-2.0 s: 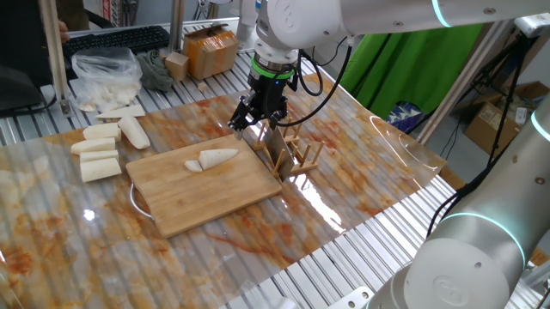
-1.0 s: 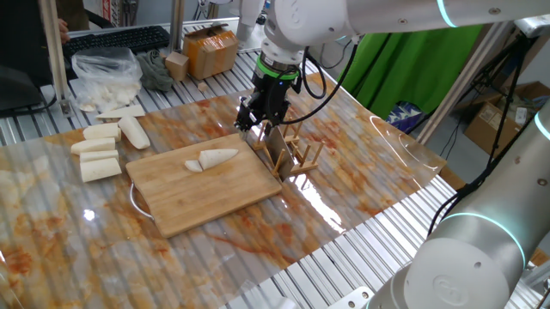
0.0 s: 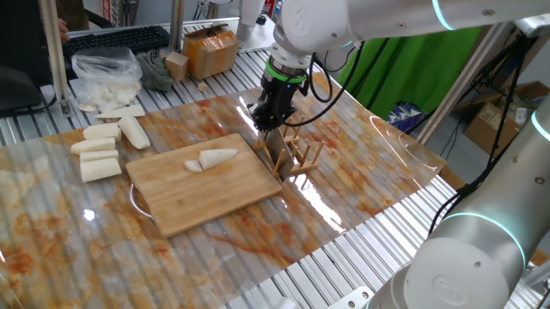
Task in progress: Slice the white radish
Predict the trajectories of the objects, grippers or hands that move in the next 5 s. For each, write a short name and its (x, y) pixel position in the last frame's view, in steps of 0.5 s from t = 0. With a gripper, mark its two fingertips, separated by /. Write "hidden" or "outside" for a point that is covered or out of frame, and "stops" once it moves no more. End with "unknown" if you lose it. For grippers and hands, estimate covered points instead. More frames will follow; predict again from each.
gripper: (261, 138)/(261, 138) (259, 133)/(266, 132) (260, 125)/(267, 124) (266, 122)/(275, 120) (268, 125)/(280, 122) (270, 128)/(281, 126) (270, 128)/(281, 126) (270, 128)/(281, 126) (270, 128)/(281, 126) (272, 128)/(280, 127) (273, 131)/(284, 129)

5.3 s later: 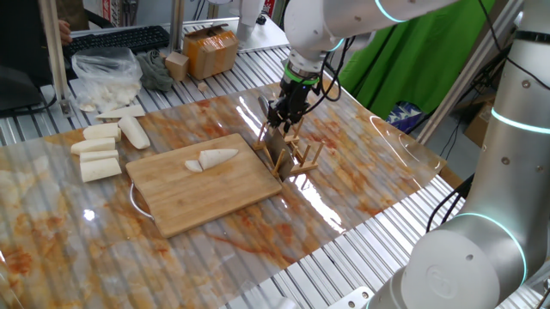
gripper: (273, 133)/(284, 131) (274, 137)/(280, 136) (274, 140)/(279, 139) (273, 142)/(279, 141) (272, 143)/(277, 142) (272, 143)/(276, 142) (274, 143)/(275, 143) (274, 144)/(274, 144) (269, 144)/(279, 143) stops

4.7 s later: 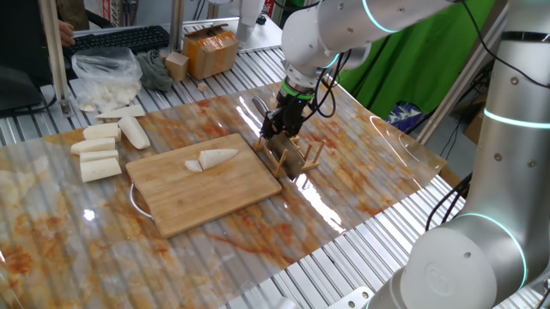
steel cleaver: (279, 144) (279, 144) (279, 144) (279, 144) (279, 144) (279, 144) (278, 144) (278, 144) (278, 144) (279, 142) (285, 134)
gripper: (266, 144)/(283, 142) (266, 144)/(283, 142) (266, 144)/(283, 142) (266, 144)/(283, 142) (266, 144)/(283, 142) (265, 145)/(282, 144) (264, 146)/(281, 145) (268, 146)/(277, 145) (272, 146)/(273, 146) (275, 142)/(275, 142) (279, 133)/(280, 133)

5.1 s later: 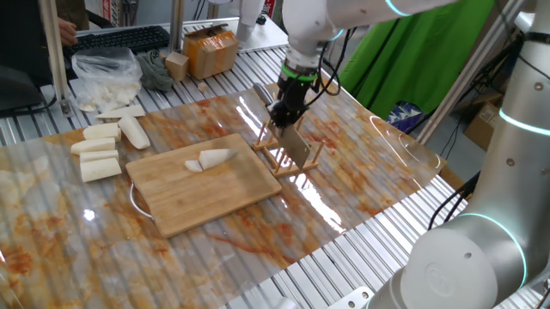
steel cleaver: (286, 133) (281, 129) (264, 138) (241, 151) (227, 159) (238, 155) (250, 153) (256, 154) (256, 154) (253, 152) (248, 149)
gripper: (279, 133)/(280, 133) (275, 129)/(275, 129) (257, 141)/(257, 141) (230, 152)/(231, 152) (221, 158)/(222, 158) (232, 155)/(232, 155) (244, 153)/(245, 153) (249, 154)/(249, 154) (249, 154)/(249, 154) (250, 152)/(250, 152) (241, 150)/(242, 150)

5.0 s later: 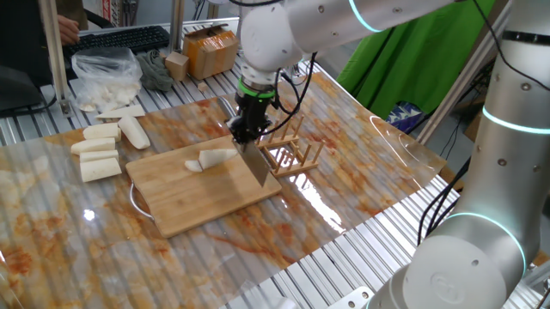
steel cleaver: (248, 149) (236, 149) (223, 150) (217, 152) (215, 153) (213, 153) stops
gripper: (241, 150)/(242, 150) (228, 149)/(228, 148) (217, 149)/(217, 149) (212, 150)/(212, 150) (210, 151)/(210, 151) (209, 151)/(210, 151) (208, 151)/(208, 151) (208, 151)/(208, 151) (203, 154)/(204, 154) (204, 154)/(204, 154) (209, 152)/(209, 152)

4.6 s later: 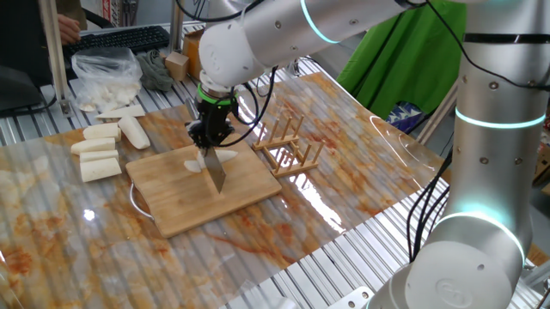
steel cleaver: (210, 157) (213, 157) (215, 156) (217, 154) (216, 150) (205, 154) (198, 162) (191, 169) (187, 172) (187, 172) (189, 166)
gripper: (205, 154)/(205, 154) (210, 153)/(210, 153) (211, 154)/(212, 154) (215, 150)/(215, 150) (211, 147)/(211, 147) (198, 157)/(199, 157) (192, 162)/(193, 162) (187, 167)/(188, 167) (185, 169)/(185, 169) (185, 169)/(185, 169) (187, 165)/(187, 165)

